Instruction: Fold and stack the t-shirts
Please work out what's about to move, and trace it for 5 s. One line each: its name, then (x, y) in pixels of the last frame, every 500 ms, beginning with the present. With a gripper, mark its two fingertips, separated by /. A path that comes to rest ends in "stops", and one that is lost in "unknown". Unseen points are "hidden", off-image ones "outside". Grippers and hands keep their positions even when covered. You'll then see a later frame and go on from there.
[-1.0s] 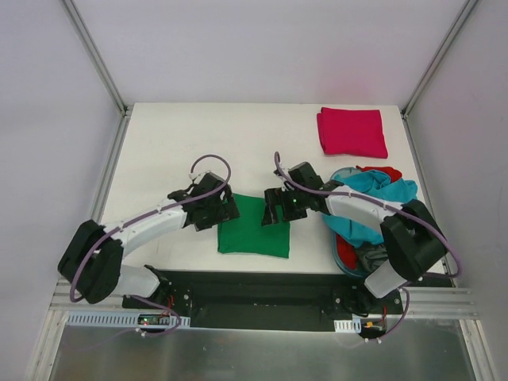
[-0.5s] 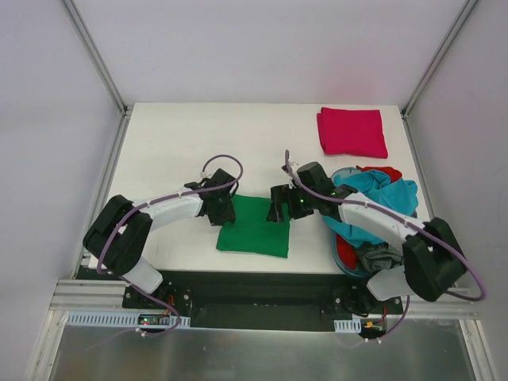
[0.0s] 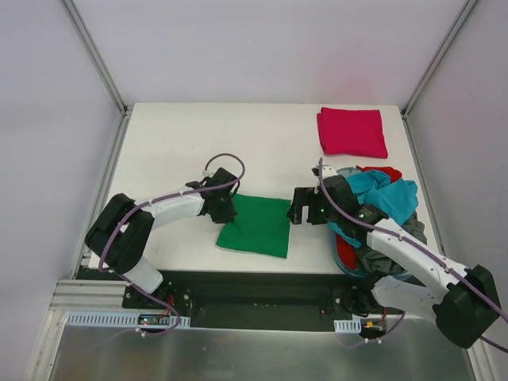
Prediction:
green t-shirt: (254, 226) (254, 226) (255, 224) (261, 211) (278, 169) (309, 134) (323, 118) (331, 107) (339, 99) (349, 104) (344, 107)
robot's left gripper: (231, 220)/(231, 220) (230, 221)/(231, 221) (230, 221)/(231, 221) (220, 222)/(237, 216) (201, 225)/(226, 215) (198, 225)/(222, 215) (195, 223)/(219, 213) (194, 223)/(219, 213) (192, 224)/(217, 214) stops
robot's right gripper: (287, 215)/(311, 213) (276, 231)/(300, 231) (270, 231)/(279, 231) (278, 204)/(278, 204) (301, 158)/(301, 158) (325, 124)/(325, 124) (337, 108)/(337, 108) (339, 101)/(339, 101) (346, 89)/(346, 89) (360, 96)/(360, 96) (354, 99)/(354, 99)

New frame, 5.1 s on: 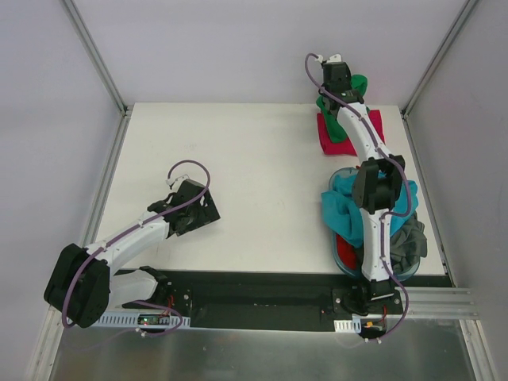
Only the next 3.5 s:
green t-shirt: (343, 108) (326, 103) (331, 105) (341, 114) (350, 120) (355, 122) stops
robot's left gripper: (191, 226)/(216, 216) (191, 225)/(216, 215) (191, 226)/(216, 216) (191, 226)/(216, 216) (191, 225)/(216, 215) (191, 220)/(217, 210) (185, 211)/(209, 201) (178, 214)/(202, 205)
robot's right gripper: (351, 99)/(351, 99) (339, 93)/(339, 93) (344, 94)/(344, 94) (358, 102)/(358, 102) (362, 115)/(372, 114) (356, 116)/(381, 115) (338, 164)/(367, 166) (337, 200)/(364, 204)

